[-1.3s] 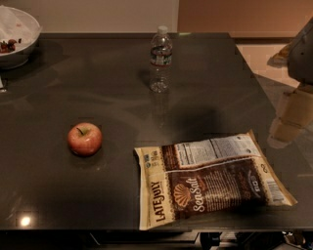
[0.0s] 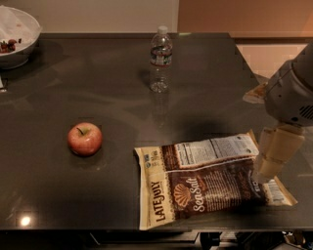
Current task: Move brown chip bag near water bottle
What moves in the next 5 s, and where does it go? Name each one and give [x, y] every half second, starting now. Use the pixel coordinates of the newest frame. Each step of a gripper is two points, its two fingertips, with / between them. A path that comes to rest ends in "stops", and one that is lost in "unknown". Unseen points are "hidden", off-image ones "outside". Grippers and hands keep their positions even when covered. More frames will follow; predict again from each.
brown chip bag: [208, 178] [208, 178] [208, 178] [208, 177] [208, 173] [207, 159] [206, 123] [199, 110] [195, 106] [193, 105] [190, 104]
robot gripper: [258, 181]/[244, 99] [257, 193]/[240, 111] [255, 206]/[236, 123] [244, 193]/[234, 144] [237, 179]/[233, 150] [238, 152]/[237, 135] [234, 109]/[235, 97] [225, 95]/[224, 85] [220, 93]/[218, 79] [218, 95]/[214, 78] [216, 98]/[211, 76]

